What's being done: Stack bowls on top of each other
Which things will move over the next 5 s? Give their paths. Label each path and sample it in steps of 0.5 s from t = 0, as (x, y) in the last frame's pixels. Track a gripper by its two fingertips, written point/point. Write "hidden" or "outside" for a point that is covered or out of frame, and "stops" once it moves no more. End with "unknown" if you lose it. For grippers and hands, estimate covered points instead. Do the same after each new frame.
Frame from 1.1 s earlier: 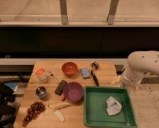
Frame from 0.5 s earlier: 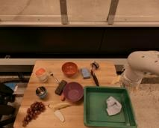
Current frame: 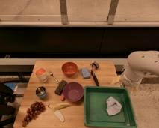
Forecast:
robot's right gripper: (114, 85)/(136, 93) (114, 85)/(136, 93) (114, 85)/(136, 93) (104, 75)/(125, 79) (89, 68)/(109, 68) (90, 69)/(110, 69) (85, 68)/(104, 67) (71, 61)/(88, 61) (69, 59)/(85, 60) (68, 63)/(84, 65) (68, 68)/(82, 72)

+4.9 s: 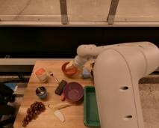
red bowl: (70, 69) (70, 69) (67, 70) (64, 71) (62, 69) (64, 73) (67, 76) (68, 77) (69, 84) (71, 88) (72, 90)
robot's right gripper: (69, 67)/(83, 71) (66, 67)/(79, 71) (68, 70)/(76, 72) (72, 70)/(73, 71) (72, 67)/(72, 67) (73, 69)/(74, 69) (78, 74)/(79, 74) (78, 74)/(78, 74) (78, 81)/(79, 81) (77, 86)/(85, 86) (75, 86)/(87, 86)

